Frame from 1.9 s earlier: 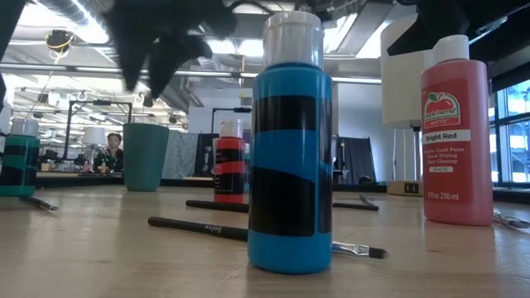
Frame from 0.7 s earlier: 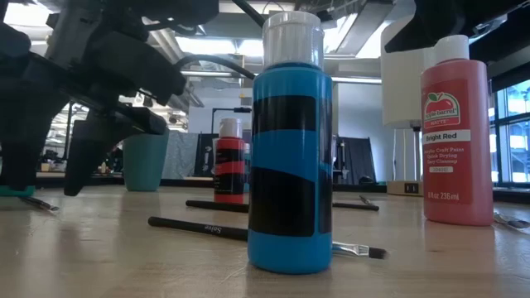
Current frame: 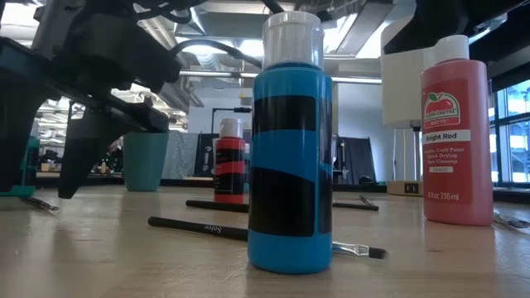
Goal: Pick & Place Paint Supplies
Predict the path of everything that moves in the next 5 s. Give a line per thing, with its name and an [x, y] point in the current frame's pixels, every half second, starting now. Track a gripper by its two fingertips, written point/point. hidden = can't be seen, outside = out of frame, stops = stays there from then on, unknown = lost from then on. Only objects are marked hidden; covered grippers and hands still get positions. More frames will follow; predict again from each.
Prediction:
robot's left gripper: [65, 193]/[7, 187] [53, 193]/outside [89, 146]/[37, 142] [102, 108]/[60, 93] [88, 147]/[38, 144] [66, 206]/[8, 212] [71, 208]/[14, 214] [70, 209]/[11, 215] [58, 210]/[22, 214] [44, 211]/[44, 212] [62, 208]/[61, 208]
robot's right gripper: [385, 51]/[397, 50] [382, 49]/[394, 50] [388, 52]/[398, 56] [389, 26]/[396, 35] [388, 16]/[393, 29] [392, 10]/[396, 25] [392, 9]/[396, 24] stops

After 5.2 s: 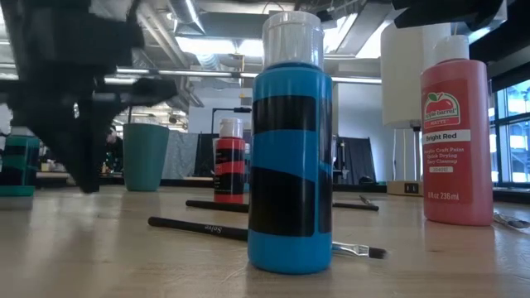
black-handled paintbrush: hidden hidden hidden hidden [143, 69] [146, 77] [144, 90] [143, 97] hidden hidden hidden
robot's left gripper: [96, 188]/[96, 188] [169, 40]/[169, 41] outside outside [155, 27]/[155, 27] [156, 37]/[156, 37] [148, 52]/[148, 52] [147, 60]/[147, 60] [148, 62]/[149, 62] [148, 62]/[150, 61] [156, 44]/[157, 43]
robot's right gripper: [393, 5]/[395, 24] [393, 5]/[395, 24] [394, 6]/[396, 24] [398, 3]/[398, 23] [399, 4]/[397, 28] outside/[405, 26] outside/[423, 9] outside/[422, 8] outside/[421, 8] stops

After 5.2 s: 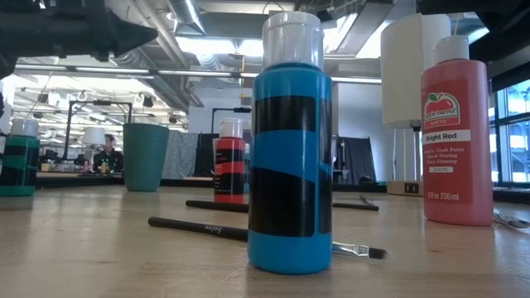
robot's left gripper: [158, 35]/[159, 33] [157, 26]/[159, 22] [175, 1]/[177, 1] [127, 7]/outside [123, 2]/outside [100, 27]/outside [51, 83]/[48, 64] [38, 99]/[31, 89] [31, 108]/[29, 103] [30, 118]/[30, 113] [25, 117]/[35, 114]
robot's right gripper: outside/[419, 8] outside/[419, 9] outside [345, 34]/[357, 34] [323, 77]/[335, 72] [321, 95]/[332, 89] [318, 93]/[331, 89] [315, 91]/[327, 87] stops

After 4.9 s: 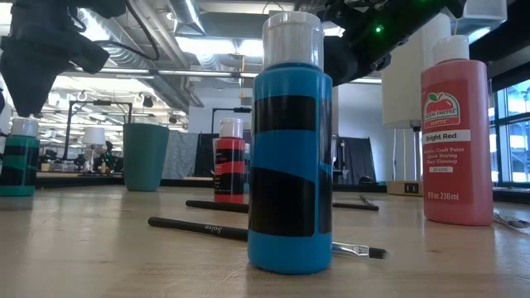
robot's left gripper: [25, 117]/[35, 114] [38, 118]/[33, 115] [45, 124]/[26, 118] [44, 126]/[25, 119] [33, 132]/[9, 127] [33, 135]/[7, 131] [28, 134]/[8, 132] [34, 135]/[16, 134] [34, 136]/[16, 135] stops

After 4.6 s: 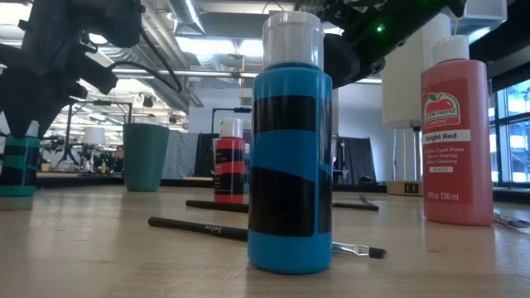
green paint bottle: [20, 159] [20, 159] [20, 159] [20, 159] [20, 159] [20, 159] [20, 159] [17, 159] [14, 149] [46, 109] [79, 84]
robot's left gripper: [37, 139]/[20, 137] [37, 139]/[20, 137] [37, 139]/[20, 138] [37, 139]/[21, 138] [38, 139]/[22, 138] [37, 139]/[21, 138] [34, 139]/[21, 138] [31, 138]/[22, 137] [20, 126]/[10, 123] [55, 88]/[48, 84] [82, 68]/[78, 64]
robot's right gripper: [309, 94]/[320, 91] [309, 94]/[319, 91] [309, 94]/[319, 91] [308, 95]/[318, 92] [308, 95]/[318, 92] [308, 94]/[318, 91] [308, 94]/[318, 91] [307, 94]/[317, 91] [308, 94]/[316, 90] [296, 80]/[302, 79] [286, 67]/[291, 69]

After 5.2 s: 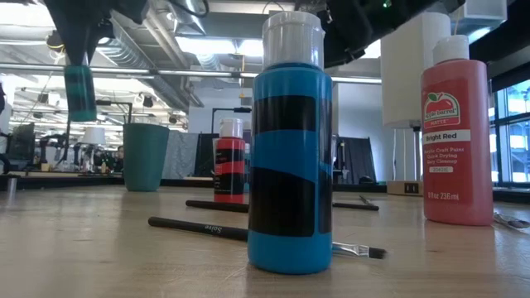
green paint bottle: [79, 86] [94, 80] [170, 58] [199, 52] [229, 45] [247, 37] [254, 32] [254, 32] [253, 31] [255, 35] hidden
robot's left gripper: [83, 71]/[78, 67] [99, 65]/[94, 59] [168, 43]/[163, 39] [203, 33]/[197, 30] [223, 24]/[219, 22] [236, 22]/[231, 20] [243, 17]/[239, 14] [242, 16]/[238, 13] [244, 13]/[240, 10] outside outside
robot's right gripper: [288, 70]/[293, 72] [287, 70]/[296, 72] [272, 37]/[282, 45] [262, 15]/[270, 28] [257, 18]/[265, 27] [248, 33]/[256, 39] [248, 35]/[256, 42] [250, 41]/[257, 46] [252, 44]/[256, 48] [255, 48]/[259, 52] [259, 16]/[265, 22]

